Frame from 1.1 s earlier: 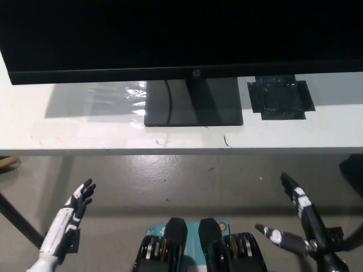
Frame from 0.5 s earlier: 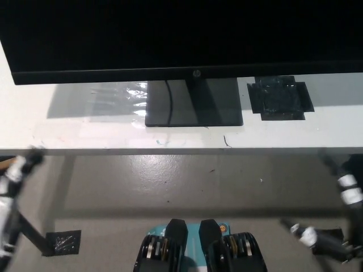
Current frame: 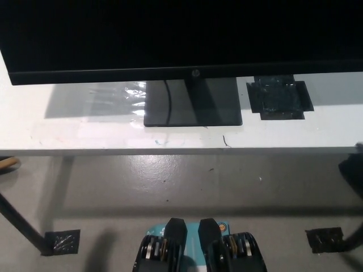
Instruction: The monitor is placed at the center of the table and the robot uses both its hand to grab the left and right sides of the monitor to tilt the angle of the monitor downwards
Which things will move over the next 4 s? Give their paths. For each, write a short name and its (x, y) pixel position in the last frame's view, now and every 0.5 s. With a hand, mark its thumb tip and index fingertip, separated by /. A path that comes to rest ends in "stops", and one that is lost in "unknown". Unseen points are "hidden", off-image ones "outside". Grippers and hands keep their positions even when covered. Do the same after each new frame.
right robot hand: (357, 146)/(362, 94) outside outside outside outside (357, 52)/(362, 23) (356, 55)/(362, 24) (360, 55)/(362, 26) (355, 55)/(362, 27)

